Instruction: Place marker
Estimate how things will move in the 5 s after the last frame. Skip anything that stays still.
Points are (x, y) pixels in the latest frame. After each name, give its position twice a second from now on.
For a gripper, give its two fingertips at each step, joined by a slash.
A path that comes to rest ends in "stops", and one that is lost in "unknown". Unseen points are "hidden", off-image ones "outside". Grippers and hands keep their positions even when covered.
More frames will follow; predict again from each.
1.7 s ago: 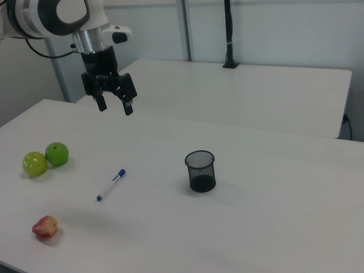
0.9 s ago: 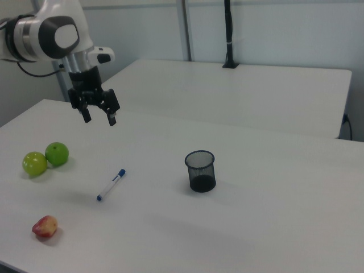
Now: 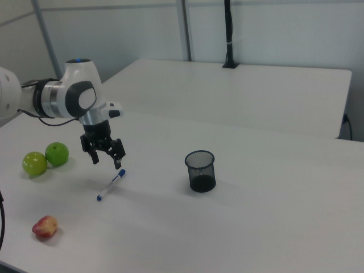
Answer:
white marker with blue cap: (111, 185) (112, 185) (113, 186) (114, 186) (114, 184) (114, 175) (114, 156) (114, 137) (131, 130) (157, 131) (183, 132)
gripper: (118, 169)/(98, 164) (124, 177)/(104, 172) (130, 182)/(112, 177) (125, 182)/(119, 180) (124, 181)/(120, 180) (123, 169)/(119, 168) (116, 139)/(112, 138) (113, 123)/(110, 122) (153, 134)/(149, 133) (181, 133)/(177, 132) (201, 122)/(196, 122)

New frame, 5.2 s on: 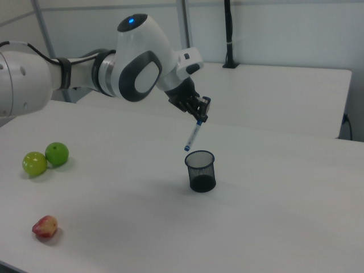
white marker with blue cap: (195, 132) (196, 140) (198, 148) (199, 156) (200, 163) (201, 165) stops
gripper: (206, 119)/(202, 119) (212, 120)/(208, 120) (213, 128)/(209, 128) (208, 141)/(204, 141) (207, 143)/(202, 142) (213, 143)/(192, 138) (213, 140)/(191, 135) (206, 121)/(184, 117) (174, 114)/(152, 111) (142, 113)/(119, 110) (115, 116)/(91, 112)

